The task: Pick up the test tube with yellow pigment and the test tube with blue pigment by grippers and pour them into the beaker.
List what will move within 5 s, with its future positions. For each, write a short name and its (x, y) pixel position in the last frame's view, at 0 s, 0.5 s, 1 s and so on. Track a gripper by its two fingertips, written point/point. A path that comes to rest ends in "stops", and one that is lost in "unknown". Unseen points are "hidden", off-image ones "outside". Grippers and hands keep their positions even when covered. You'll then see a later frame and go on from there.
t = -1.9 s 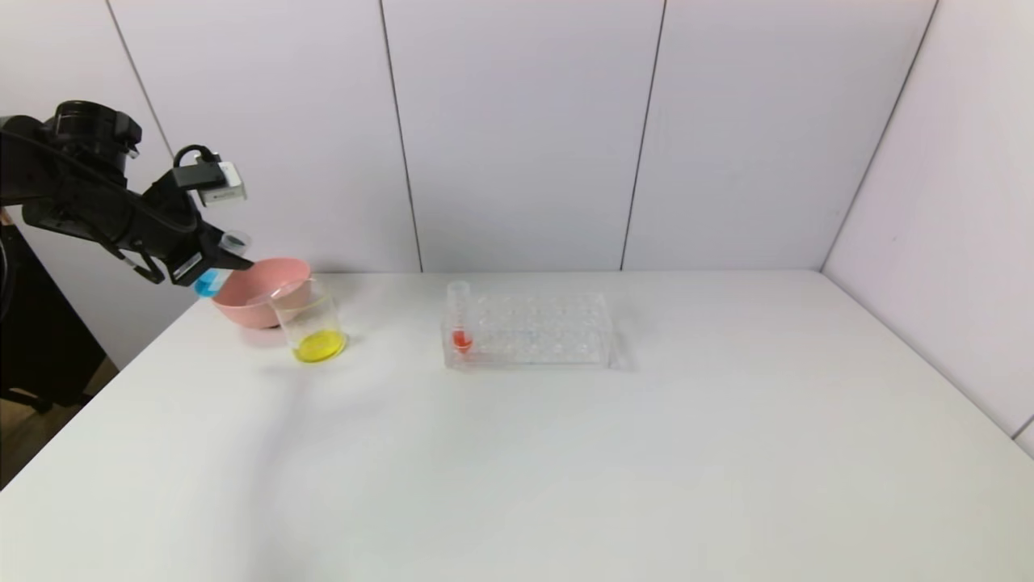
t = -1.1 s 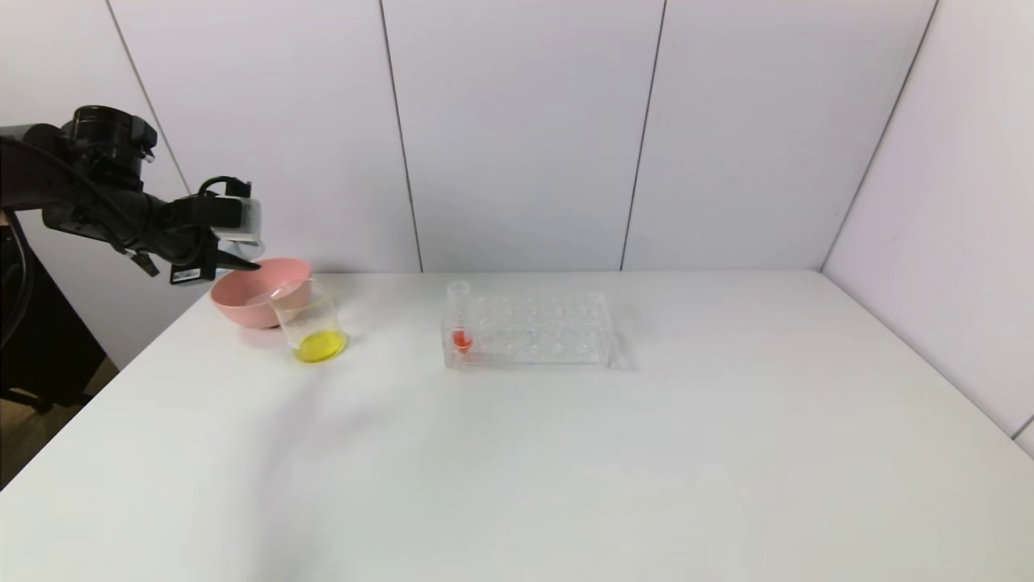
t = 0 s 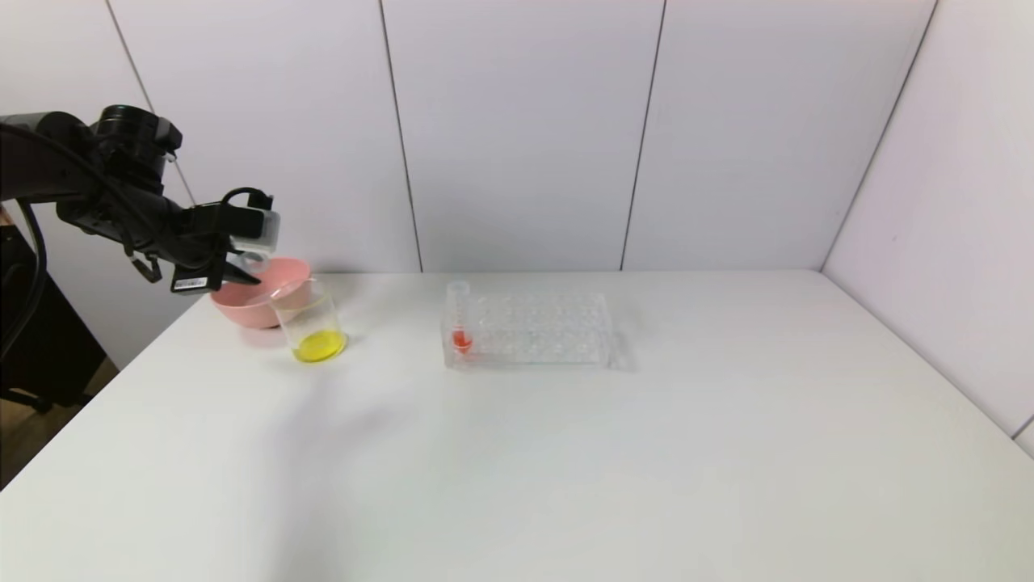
clear test tube for blue pigment: (244, 262) (248, 263) (251, 266) (253, 269) (256, 269) (256, 269) (257, 271) (264, 271) stops

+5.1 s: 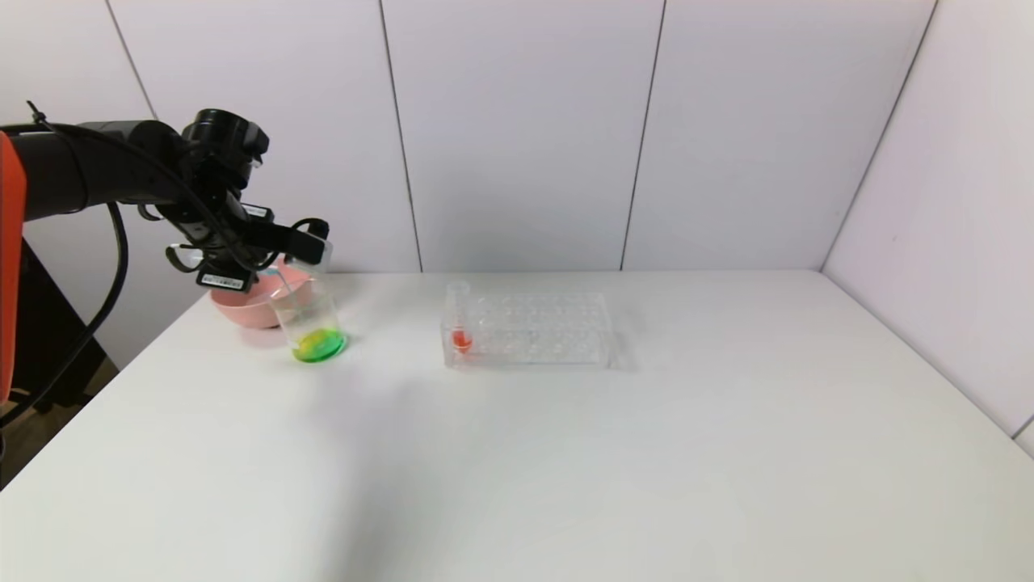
clear test tube for blue pigment: (270, 267) (270, 265) (245, 259) (219, 253) (202, 239) (215, 245) (242, 264) (264, 284) (270, 293) stops
robot's left gripper: (256, 250)/(252, 266) (255, 250)/(250, 265) (255, 250)/(250, 265) (250, 240)/(248, 256) (206, 213)/(219, 222) (207, 211)/(222, 213) (221, 226)/(234, 225) (234, 230)/(256, 227) (219, 231)/(273, 224) (192, 183)/(247, 172) (37, 93)/(67, 93)

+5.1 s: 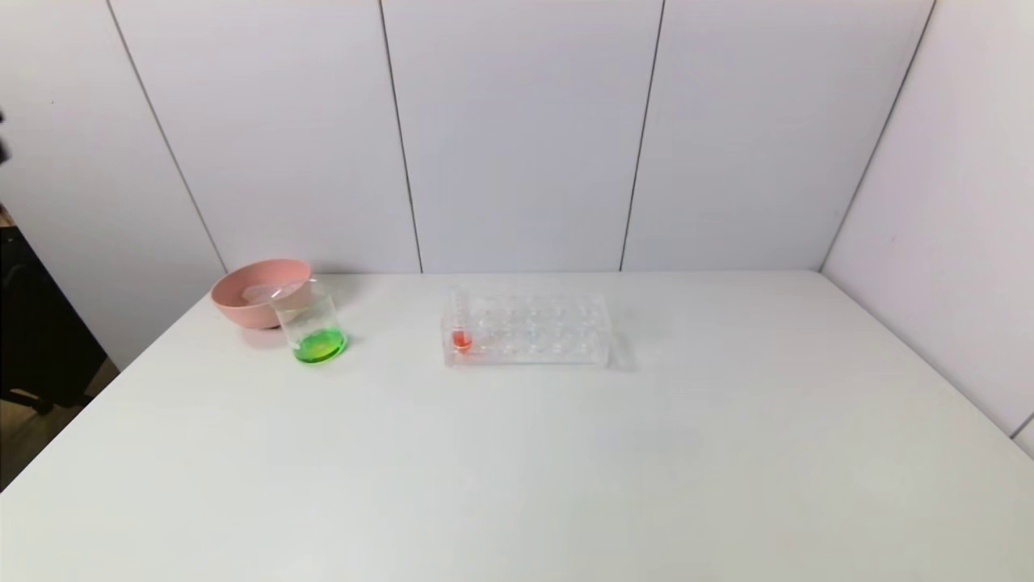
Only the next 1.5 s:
robot's left gripper: outside/(10, 102) outside outside outside

